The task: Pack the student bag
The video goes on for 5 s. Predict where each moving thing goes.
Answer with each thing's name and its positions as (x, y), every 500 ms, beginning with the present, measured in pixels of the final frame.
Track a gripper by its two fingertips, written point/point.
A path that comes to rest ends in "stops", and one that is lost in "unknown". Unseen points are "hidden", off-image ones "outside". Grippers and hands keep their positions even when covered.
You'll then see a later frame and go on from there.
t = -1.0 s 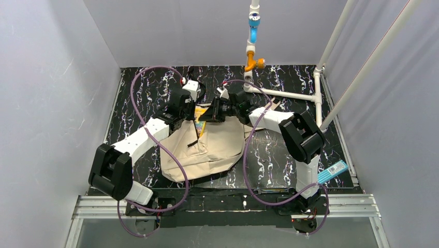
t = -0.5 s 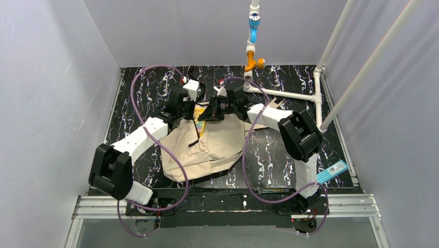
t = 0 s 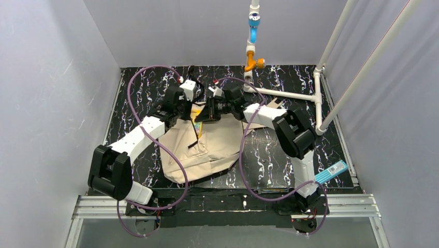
blue pencil pack: (331, 172) (331, 172) (331, 172) (331, 172) (329, 172) (324, 171) (308, 169) (276, 158) (258, 138) (245, 118) (242, 119)
robot's left gripper: (191, 111)/(192, 111) (195, 112)/(196, 112) (193, 107)/(194, 108) (194, 107)/(197, 108) (188, 107)/(206, 110) (190, 104)/(209, 111) (192, 104)/(211, 111) (192, 105)/(210, 112) (193, 107)/(211, 113) (231, 128)/(244, 132) (234, 129)/(241, 130)
robot's right gripper: (195, 122)/(196, 122) (191, 126)/(192, 126) (195, 122)/(203, 125) (218, 126)/(228, 126) (309, 142)/(325, 156) (332, 160)/(342, 177) (324, 163)/(330, 175) (294, 157)/(299, 164) (263, 146)/(270, 149) (249, 113)/(255, 118) (241, 115)/(246, 119)

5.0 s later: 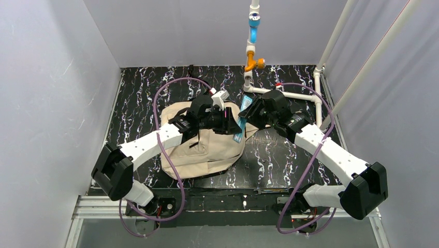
blue pencil pack: (242, 119) (238, 118) (227, 115) (225, 119) (224, 121) (225, 112) (217, 117) (207, 114) (202, 119) (198, 124) (195, 129)
robot's left gripper: (237, 130)/(242, 131) (232, 128)/(234, 128) (224, 130)/(225, 130) (224, 135)/(225, 135) (208, 131)/(217, 128) (189, 118)/(201, 117) (193, 117)/(194, 117) stops
robot's right gripper: (240, 115)/(246, 119) (234, 107)/(250, 109) (236, 99)/(239, 104) (234, 98)/(233, 99) (233, 99)/(233, 99) (235, 97)/(236, 97) (227, 98)/(228, 98) (214, 98)/(215, 99) (205, 111)/(205, 111) (198, 114)/(199, 114) (195, 116)/(196, 116)

